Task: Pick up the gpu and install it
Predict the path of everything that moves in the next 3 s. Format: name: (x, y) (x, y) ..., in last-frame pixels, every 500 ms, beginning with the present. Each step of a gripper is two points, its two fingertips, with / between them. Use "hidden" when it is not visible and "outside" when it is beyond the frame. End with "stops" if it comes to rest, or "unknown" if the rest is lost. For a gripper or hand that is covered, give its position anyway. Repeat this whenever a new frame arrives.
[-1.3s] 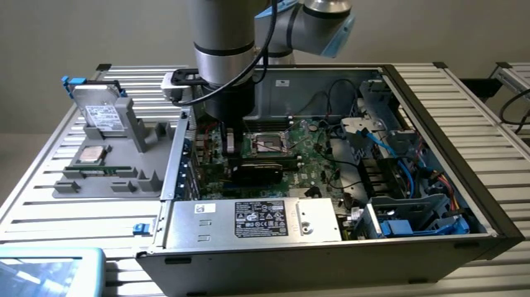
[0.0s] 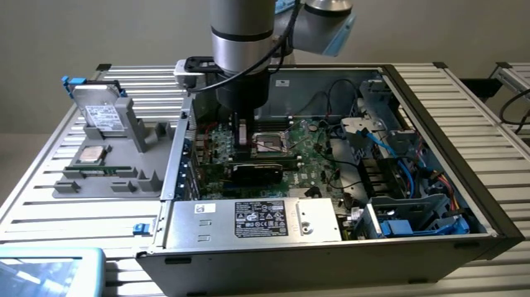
gripper: (242, 155)/(242, 156) (253, 157)/(253, 157) (253, 160)/(253, 161) (251, 162)/(251, 163) (249, 163)/(250, 164) (249, 156)/(249, 157) (249, 152)/(249, 153)

